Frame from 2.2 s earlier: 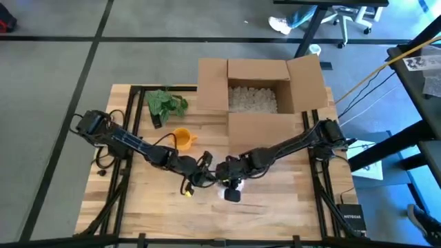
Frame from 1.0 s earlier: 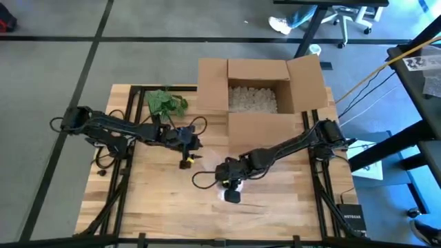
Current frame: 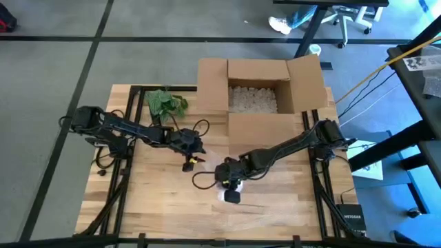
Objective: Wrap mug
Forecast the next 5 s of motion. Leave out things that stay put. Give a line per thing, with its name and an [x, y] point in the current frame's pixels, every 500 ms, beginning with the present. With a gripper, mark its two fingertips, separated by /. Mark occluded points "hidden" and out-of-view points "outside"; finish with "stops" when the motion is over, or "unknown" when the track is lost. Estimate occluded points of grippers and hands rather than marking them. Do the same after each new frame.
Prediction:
left gripper: [205, 161]/[206, 153] [205, 161]/[206, 157] [210, 163]/[210, 161] [212, 176]/[212, 174] [211, 163]/[212, 157] [210, 158]/[211, 148] [208, 156]/[209, 147] [208, 154]/[208, 151] [211, 161]/[211, 160] [216, 172]/[216, 170] [221, 183]/[222, 181]

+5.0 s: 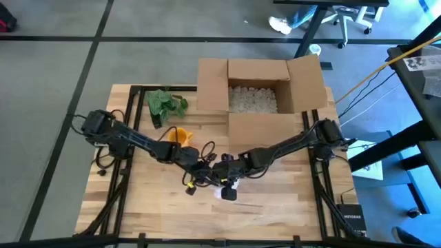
left gripper: [221, 183]/[222, 181] [224, 183]/[225, 181] [224, 183]/[225, 181] [224, 183]/[224, 181] [221, 185]/[222, 183] [217, 189]/[218, 187] [214, 189]/[218, 185] [209, 191]/[216, 184] [210, 191]/[217, 182] [216, 191]/[221, 180] [218, 188]/[222, 177]
right gripper: [225, 187]/[229, 183] [225, 188]/[226, 177] [226, 186]/[226, 172] [225, 186]/[225, 172] [224, 187]/[224, 175] [224, 188]/[225, 179] [225, 187]/[227, 183] [226, 188]/[228, 183] [228, 188]/[230, 183] [231, 187]/[234, 183] [232, 186]/[234, 182]

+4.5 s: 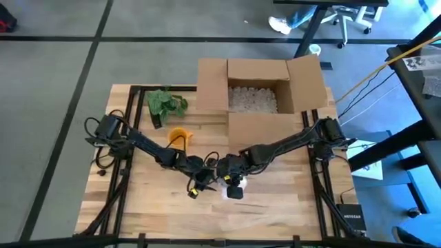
left gripper: [216, 191]/[221, 180] [218, 188]/[222, 177] [220, 185]/[223, 175] [221, 183]/[224, 174] [222, 181]/[225, 173] [221, 180]/[223, 173] [218, 182]/[220, 174] [216, 184]/[218, 175] [217, 186]/[219, 179] [220, 185]/[221, 182] [223, 185]/[223, 183]

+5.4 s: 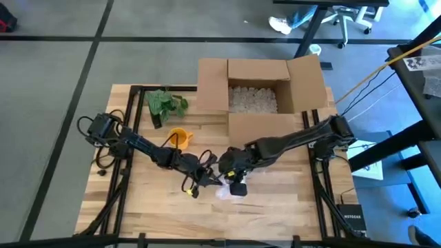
right gripper: [231, 187]/[229, 174] [229, 186]/[227, 172] [227, 186]/[224, 173] [229, 187]/[227, 179] [229, 187]/[229, 183] [229, 187]/[229, 183] [229, 187]/[229, 183] [229, 187]/[229, 183] [231, 188]/[229, 180] stops

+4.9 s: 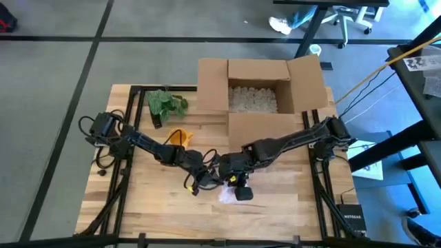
left gripper: [223, 185]/[224, 183] [223, 185]/[223, 183] [218, 185]/[220, 182] [208, 196]/[210, 192] [216, 195]/[220, 185] [222, 185]/[226, 175] [228, 180]/[230, 174] [216, 187]/[218, 183] [212, 189]/[213, 186] stops
right gripper: [232, 189]/[228, 178] [231, 189]/[230, 183] [231, 187]/[231, 183] [231, 187]/[231, 182] [229, 185]/[229, 180] [232, 182]/[232, 177] [236, 188]/[236, 183] [235, 188]/[235, 183] [235, 188]/[234, 181] [235, 191]/[232, 179] [233, 194]/[229, 181]

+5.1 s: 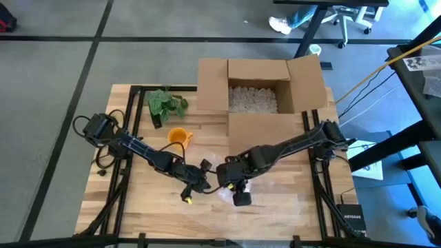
left gripper: [210, 188]/[211, 186] [203, 198]/[204, 195] [214, 197]/[215, 194] [230, 184]/[231, 182] [227, 185]/[228, 182] [214, 191]/[215, 188] [209, 196]/[211, 193] stops
right gripper: [232, 194]/[229, 182] [236, 191]/[236, 185] [233, 194]/[233, 189] [237, 190]/[237, 185] [238, 190]/[238, 185] [238, 191]/[238, 185] [238, 190]/[236, 179] [238, 191]/[235, 179] [238, 191]/[235, 179] [238, 190]/[236, 177] [241, 195]/[238, 180]

